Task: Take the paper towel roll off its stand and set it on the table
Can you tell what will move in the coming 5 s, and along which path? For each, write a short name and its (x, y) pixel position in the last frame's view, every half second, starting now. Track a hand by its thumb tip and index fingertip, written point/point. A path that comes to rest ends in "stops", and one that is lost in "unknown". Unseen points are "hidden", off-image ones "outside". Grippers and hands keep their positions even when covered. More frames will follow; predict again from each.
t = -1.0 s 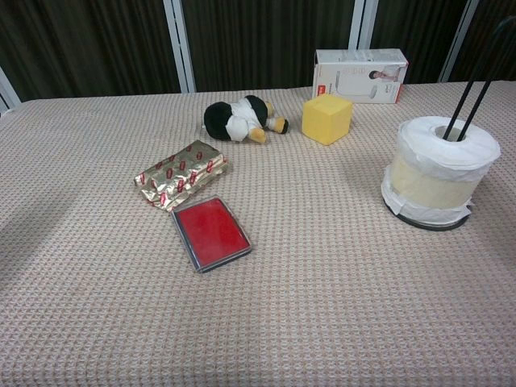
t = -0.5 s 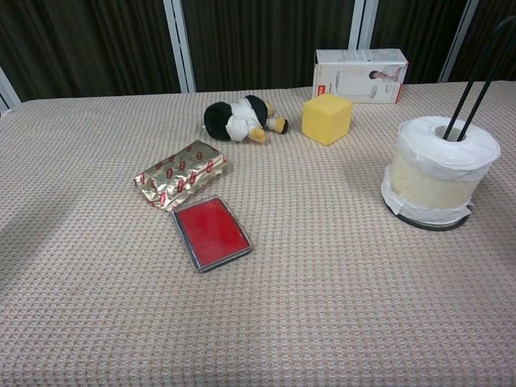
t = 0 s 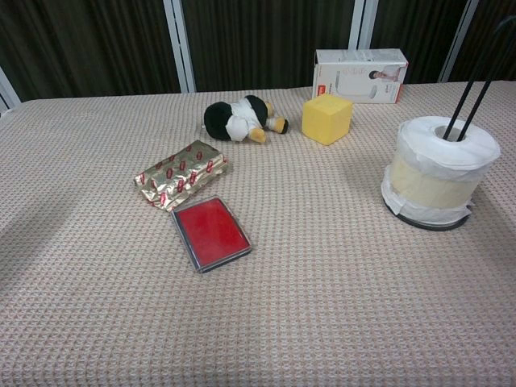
white paper towel roll: (437, 170) (437, 170) (436, 170) (435, 170) (438, 171) (451, 144) (466, 71) (477, 12) (508, 2) hidden (513, 161)
black wire stand: (450, 147) (450, 147) (450, 147) (450, 147) (450, 147) (452, 144) (436, 146) (431, 144) (435, 146) stops
black robot hand: outside (497, 142)/(498, 94) (455, 159)/(451, 100) (431, 154)/(432, 92) (429, 158)/(432, 95) (445, 125)/(443, 89) (474, 44)/(472, 6) outside outside outside outside

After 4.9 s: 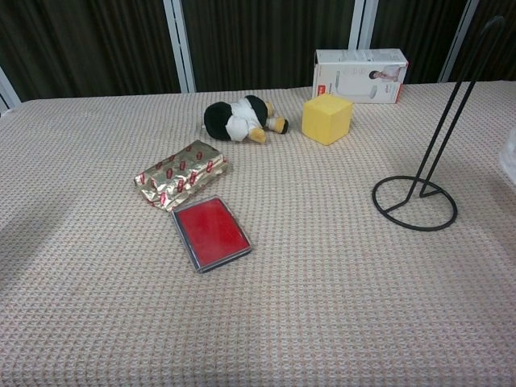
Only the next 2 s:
white paper towel roll: (514, 156) (512, 179) (512, 189) stops

